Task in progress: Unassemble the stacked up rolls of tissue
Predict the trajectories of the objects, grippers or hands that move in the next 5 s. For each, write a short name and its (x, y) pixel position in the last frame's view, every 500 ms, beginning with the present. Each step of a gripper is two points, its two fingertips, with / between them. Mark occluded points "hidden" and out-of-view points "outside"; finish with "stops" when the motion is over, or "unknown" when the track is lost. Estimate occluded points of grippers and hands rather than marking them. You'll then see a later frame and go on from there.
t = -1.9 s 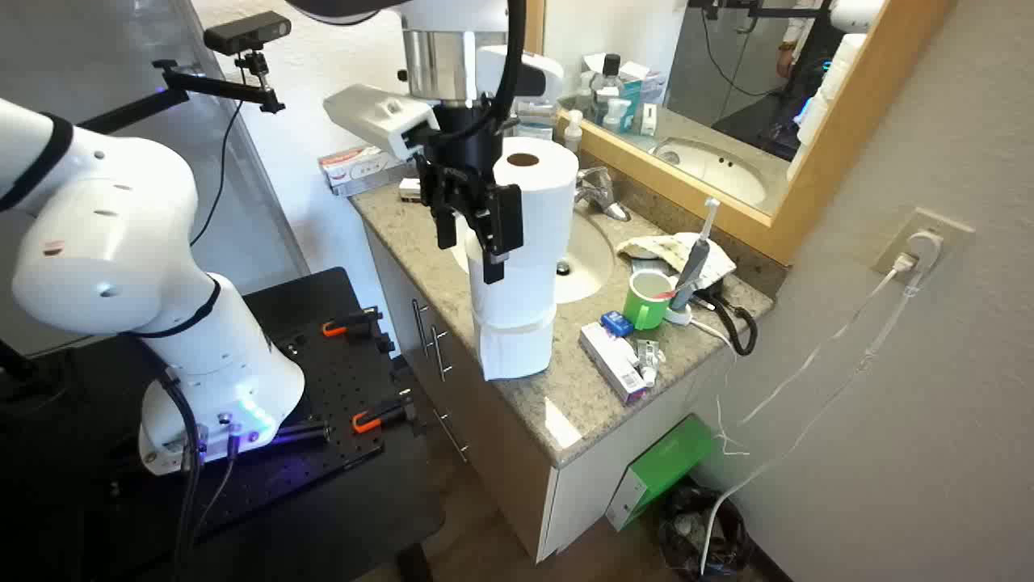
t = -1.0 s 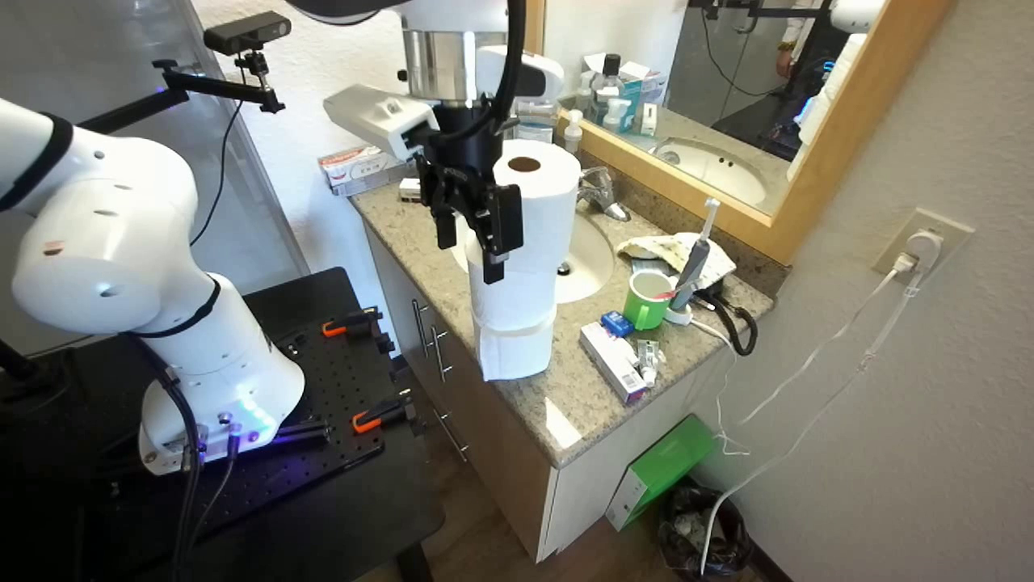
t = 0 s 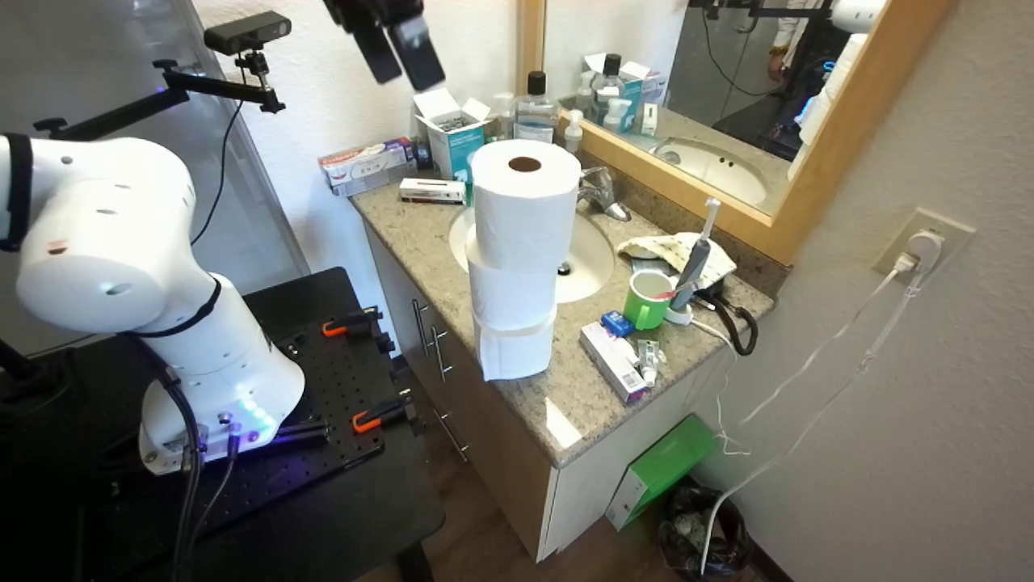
gripper: (435, 83)/(395, 79) outside outside outside (593, 21)/(527, 18) (549, 90)/(491, 74) (528, 142)/(476, 118) (540, 135)/(486, 109) (548, 138)/(493, 111) (573, 138)/(515, 112) (578, 154)/(521, 126)

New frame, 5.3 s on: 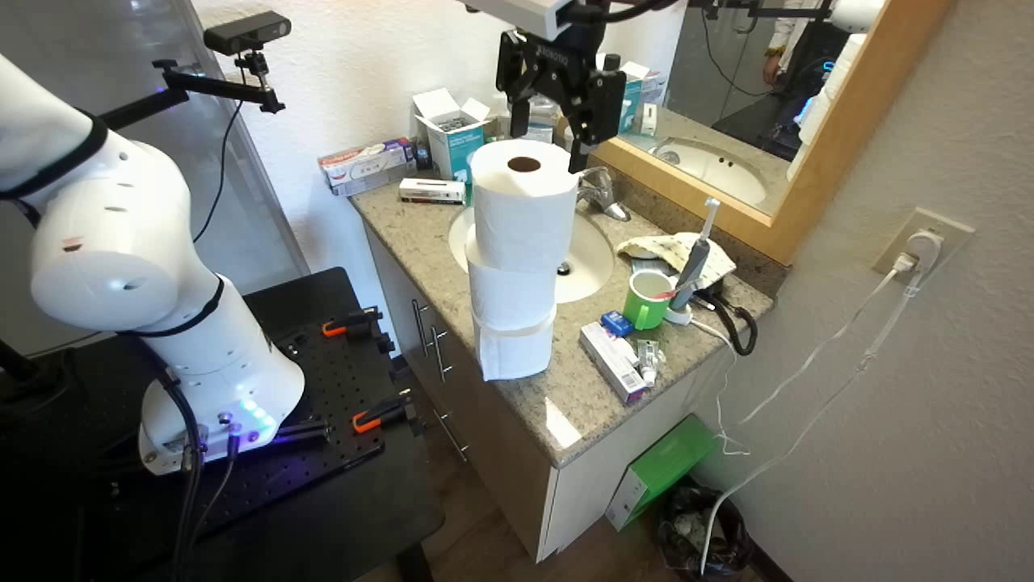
gripper: (577, 168)/(522, 137) (573, 184)/(520, 149) (566, 182)/(514, 147) (561, 192)/(511, 155) (563, 198)/(513, 162) (566, 204)/(517, 167) (571, 205)/(522, 168) (578, 198)/(526, 164) (578, 201)/(527, 167) (576, 208)/(526, 173) (565, 210)/(534, 188)

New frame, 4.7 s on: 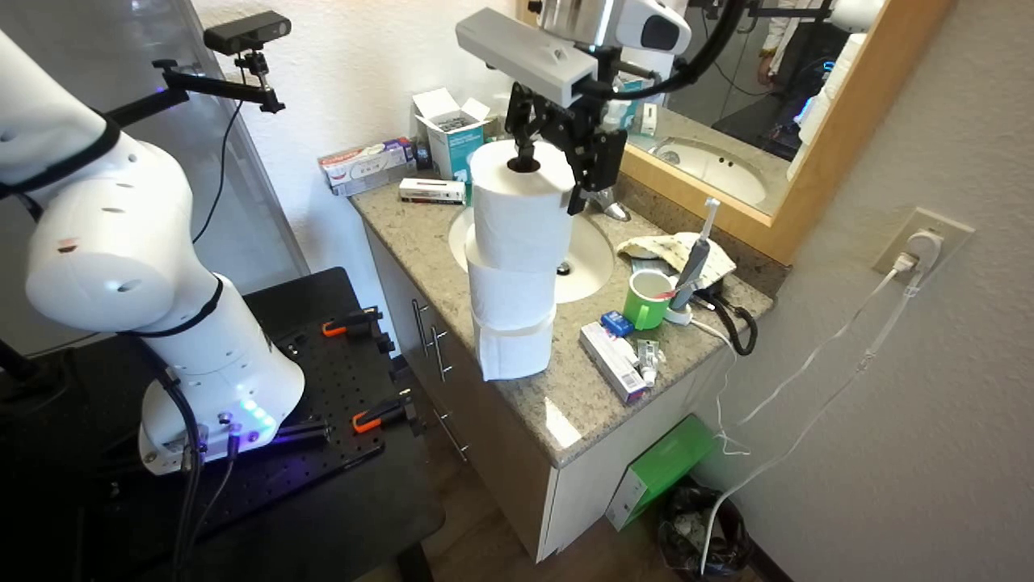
white toilet paper roll: (523, 204) (527, 205) (530, 195) (531, 150) (520, 105) (499, 80) (475, 81) (452, 93) (438, 116) (442, 138) (454, 162)
gripper: (575, 210)/(526, 176) (562, 208)/(538, 192) (566, 195)/(545, 182) (571, 135)/(548, 127) (559, 74)/(534, 72) (534, 42)/(509, 46) (507, 37)/(484, 42) (485, 55)/(462, 59) (469, 93)/(448, 93) (470, 116)/(450, 117) (482, 140)/(464, 141)

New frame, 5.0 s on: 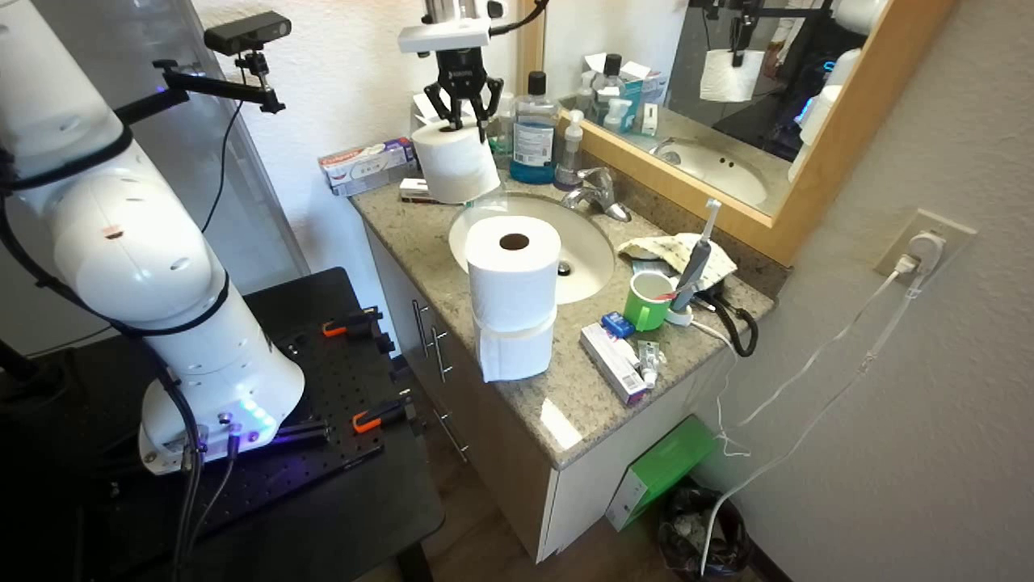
white toilet paper roll: (454, 162) (439, 180) (435, 181) (432, 181) (430, 181) (411, 183) (396, 188) (395, 195) (403, 199) (418, 200) (422, 200)
gripper: (482, 140)/(464, 141) (465, 161)/(448, 162) (457, 167)/(440, 169) (457, 168)/(439, 170) (454, 163)/(438, 165) (436, 166)/(420, 168) (422, 171)/(406, 173) (419, 182)/(404, 184) (424, 182)/(410, 184) (444, 184)/(430, 187) (448, 183)/(434, 185)

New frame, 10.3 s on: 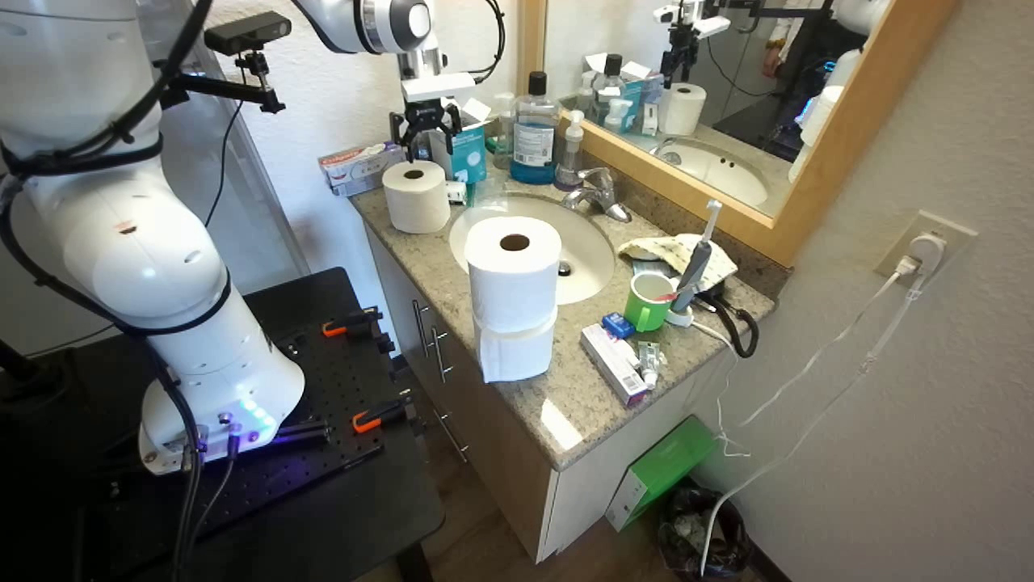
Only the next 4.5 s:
gripper: (449, 153)/(413, 161) (455, 134)/(423, 140) (468, 136)/(448, 137) (464, 135)/(464, 135) (473, 116)/(454, 115) (486, 121)/(440, 113) (486, 124)/(436, 114) (468, 109)/(442, 103) (477, 130)/(441, 125) (457, 137)/(412, 133)

